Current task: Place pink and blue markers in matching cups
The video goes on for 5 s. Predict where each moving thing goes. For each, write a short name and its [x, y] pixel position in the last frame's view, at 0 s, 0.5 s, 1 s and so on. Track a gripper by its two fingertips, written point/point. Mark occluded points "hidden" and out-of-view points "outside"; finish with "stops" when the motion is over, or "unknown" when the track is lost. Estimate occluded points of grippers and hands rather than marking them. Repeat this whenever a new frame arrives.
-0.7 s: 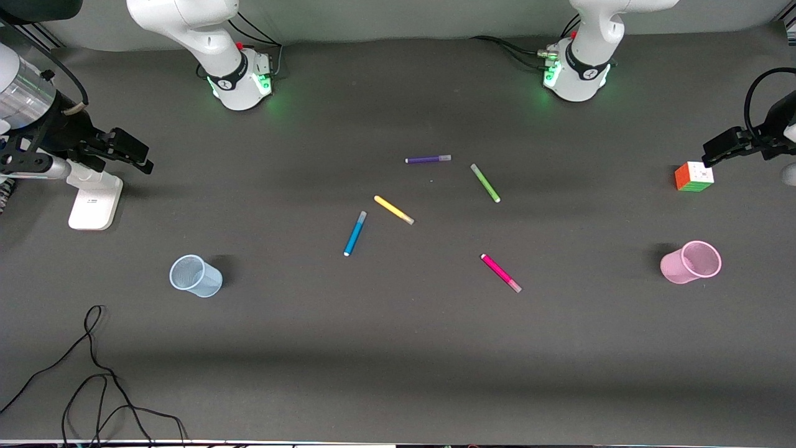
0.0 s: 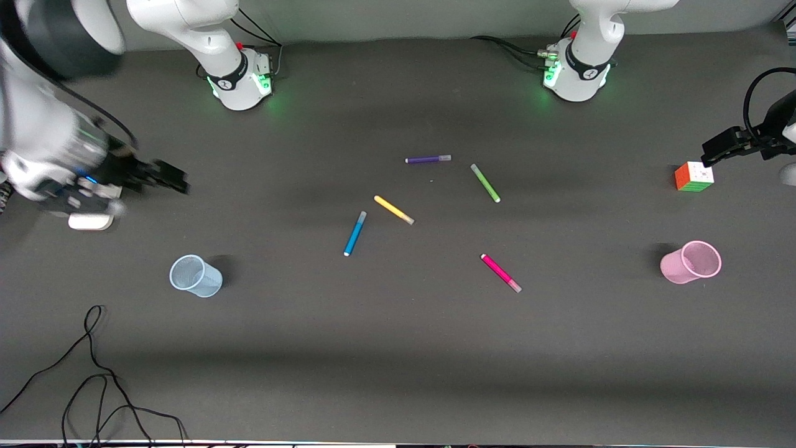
blue marker: [354, 234] [354, 234] [354, 234] [354, 234] [354, 234] [355, 234] [312, 234] [237, 235] [189, 235] hidden hidden
pink marker: [501, 273] [501, 273] [501, 273] [501, 273] [501, 273] [501, 273] [501, 272] [500, 271] [525, 261] [594, 237] [662, 213]
robot's left gripper: [705, 163]/[760, 156] [654, 166]/[705, 165] [562, 207]/[604, 205] [505, 242]/[539, 227] [483, 275]/[506, 253] [479, 276]/[498, 256] [482, 269]/[495, 254] [485, 264]/[489, 260] [492, 251]/[497, 246] [571, 202]/[578, 198] [671, 174]/[678, 170]
robot's right gripper: [146, 189]/[186, 190] [232, 218]/[268, 222] [286, 235]/[320, 243] [329, 243]/[358, 254] [335, 246]/[357, 256] [345, 250]/[350, 252] [335, 250]/[340, 252] [234, 258]/[240, 259] [142, 266]/[150, 266] [144, 303]/[152, 302] [156, 302]/[163, 301]

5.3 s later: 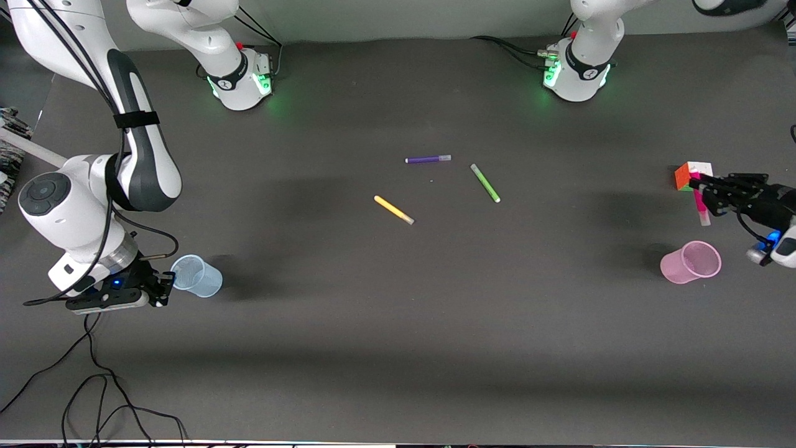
pink marker: [700, 199] [706, 216] [702, 226] [702, 238] [693, 247] [692, 258] stops
robot's left gripper: [691, 181]/[697, 178] [701, 204]/[706, 201] [695, 213]/[699, 211] [694, 224]/[699, 221] [692, 225]/[697, 222] [688, 232]/[710, 219] [693, 227]/[729, 217] [657, 179]/[706, 170] [665, 177]/[715, 171] [674, 170]/[727, 166] [673, 171]/[726, 167]
robot's right gripper: [157, 303]/[164, 302] [166, 304]/[173, 304] [168, 302]/[179, 301] [157, 302]/[196, 296] [144, 287]/[186, 282] [137, 272]/[183, 268] [115, 223]/[163, 219] [96, 189]/[144, 186] [108, 189]/[155, 185] [105, 186]/[152, 182] [111, 178]/[157, 176]

